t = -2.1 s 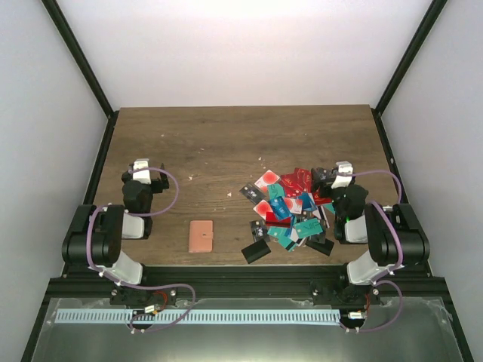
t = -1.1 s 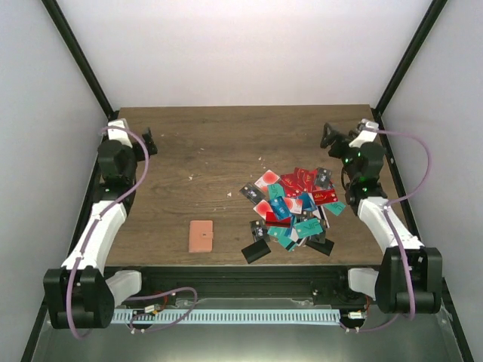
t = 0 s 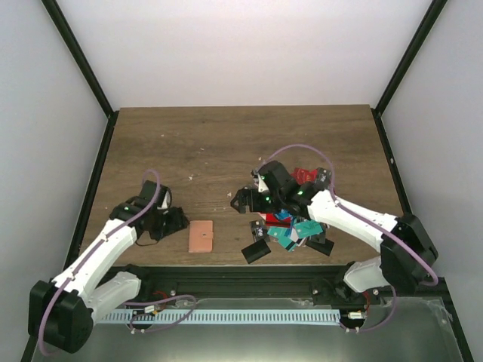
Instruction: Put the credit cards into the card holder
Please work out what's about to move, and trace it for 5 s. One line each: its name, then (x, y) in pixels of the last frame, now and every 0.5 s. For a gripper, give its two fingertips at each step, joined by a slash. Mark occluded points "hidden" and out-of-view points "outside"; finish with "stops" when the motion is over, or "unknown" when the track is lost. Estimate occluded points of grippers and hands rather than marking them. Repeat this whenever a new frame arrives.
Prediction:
salmon pink card holder: (201, 236) (201, 236) (204, 234) (209, 222) (217, 202) (224, 192) (226, 183) (226, 174) stops
robot's left gripper: (172, 229)/(188, 222) (184, 238)/(194, 234) (194, 236)/(194, 236) (201, 222)/(201, 222) (207, 201)/(208, 201) (214, 194)/(214, 194) (212, 187)/(217, 183) (202, 175)/(212, 175) (211, 173)/(214, 176) (218, 172)/(219, 173) (218, 171)/(218, 171)
robot's right gripper: (232, 202)/(256, 203) (231, 211)/(255, 211) (230, 212)/(254, 212) (223, 216)/(243, 214) (225, 206)/(240, 207) (227, 198)/(233, 201) (228, 193)/(229, 194) (232, 184)/(232, 184) (236, 185)/(235, 184) (235, 185)/(234, 185) (230, 169)/(230, 166)

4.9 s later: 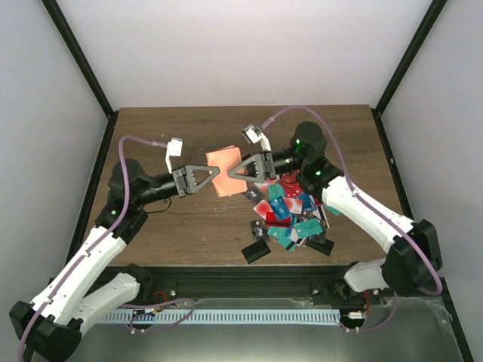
salmon pink card holder: (226, 172) (214, 179) (214, 188) (213, 189) (208, 189) (211, 187) (215, 184) (216, 184) (215, 188) (216, 207) (220, 219)
robot's left gripper: (219, 170)/(219, 170) (208, 177)/(209, 177) (209, 184)/(209, 184) (208, 186)/(208, 186) (204, 186)/(205, 186) (206, 182)/(206, 182) (209, 181)/(210, 181) (210, 179)/(211, 179) (210, 181)/(211, 181) (209, 209)/(210, 209) (193, 219)/(208, 215)
robot's right gripper: (230, 173)/(227, 171) (239, 179)/(254, 173) (222, 186)/(241, 177) (210, 191)/(231, 183) (209, 189)/(229, 182) (263, 179)/(284, 182) (248, 177)/(261, 175) (231, 190)/(237, 188) (231, 186)/(232, 186) (233, 210)/(234, 210) (234, 218)/(235, 218)

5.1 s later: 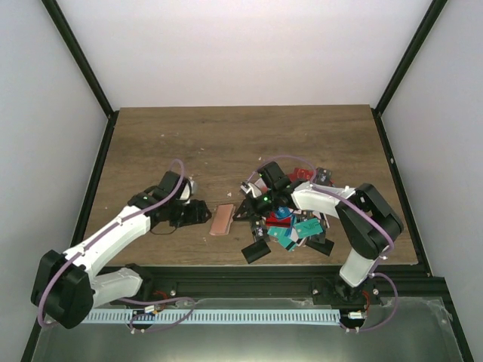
salmon pink card holder: (222, 219) (222, 219) (222, 220) (222, 220) (223, 220) (222, 220) (221, 219) (220, 219) (220, 218) (217, 218) (208, 218)
robot's left gripper: (195, 218)/(211, 216) (213, 222)/(228, 222) (216, 225)/(230, 226) (213, 218)/(226, 219) (212, 216)/(227, 217) (214, 218)/(231, 222) (214, 219)/(230, 223) (211, 218)/(225, 221) (203, 210)/(215, 211) (197, 211)/(206, 211) (179, 224)/(194, 220)
robot's right gripper: (234, 219)/(235, 219) (234, 219)/(235, 219) (234, 219)/(235, 220) (235, 220)/(236, 221) (236, 222)/(236, 222) (235, 222)/(236, 222) (233, 220)/(234, 220) (233, 220)/(234, 220) (235, 220)/(236, 220) (238, 218)/(239, 218) (238, 210)/(239, 210)

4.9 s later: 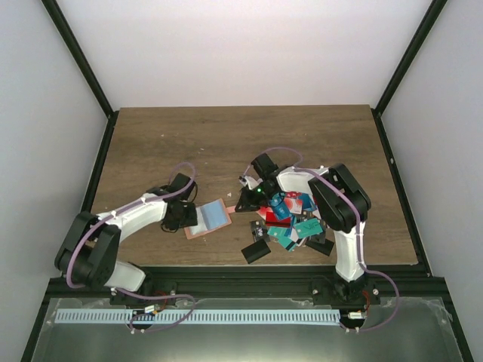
black credit card: (256, 251) (256, 251) (256, 251) (256, 251) (256, 252) (257, 254) (259, 259) (257, 260) (254, 242) (243, 203) (242, 197)
robot's left gripper: (182, 223)/(195, 221) (181, 217)/(196, 213) (190, 206)/(205, 203) (238, 223)/(250, 225) (246, 240)/(256, 242) (255, 248)/(264, 251) (254, 255)/(262, 257) (251, 260)/(258, 262) (229, 222)/(239, 223) (216, 209)/(223, 209) (222, 204)/(225, 204)
robot's right gripper: (237, 210)/(238, 210) (238, 209)/(243, 209) (248, 208)/(256, 208) (266, 236)/(278, 239) (266, 258)/(278, 265) (263, 261)/(273, 269) (259, 262)/(265, 268) (259, 263)/(259, 264) (257, 235)/(257, 235) (245, 193)/(245, 193) (246, 199)/(246, 199)

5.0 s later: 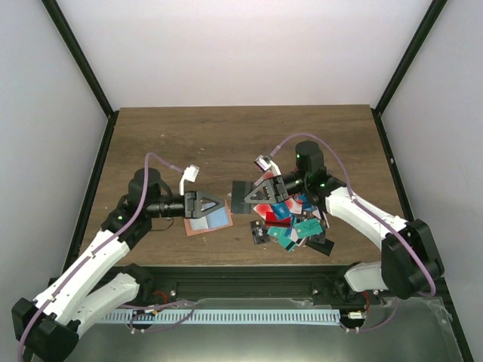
black credit card: (242, 197) (239, 201) (237, 201) (232, 203) (202, 210) (201, 222) (203, 221) (205, 221) (206, 219) stops
robot's left gripper: (222, 204)/(225, 204) (228, 202)/(229, 201) (230, 201)/(230, 201) (225, 202)/(226, 202) (197, 209)/(197, 209) (196, 221)/(196, 221) (198, 219)/(199, 219) (200, 219)/(200, 219) (201, 218)/(201, 218) stops
robot's right gripper: (246, 200)/(246, 200) (243, 204)/(243, 204) (241, 204)/(241, 204) (237, 200)/(237, 200) (237, 202)/(243, 204) (231, 204)/(238, 206) (228, 203)/(234, 204) (226, 203)/(232, 205) (226, 207)/(232, 209) stops

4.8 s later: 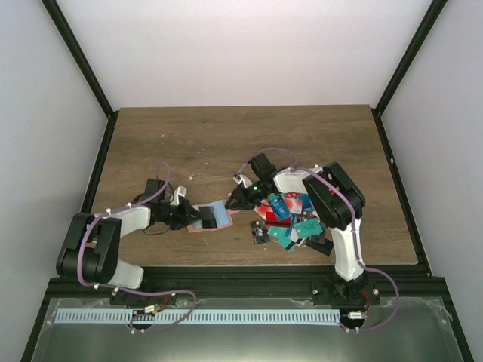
black credit card: (208, 217) (208, 215) (209, 213) (214, 213) (218, 213) stops
robot's left gripper: (203, 216)/(203, 216) (202, 213)/(202, 213) (204, 213)/(204, 213) (209, 214)/(209, 213) (213, 213)/(213, 213) (208, 217)/(211, 215) (204, 215)/(207, 213) (208, 220)/(208, 220) (210, 219)/(210, 219) stops

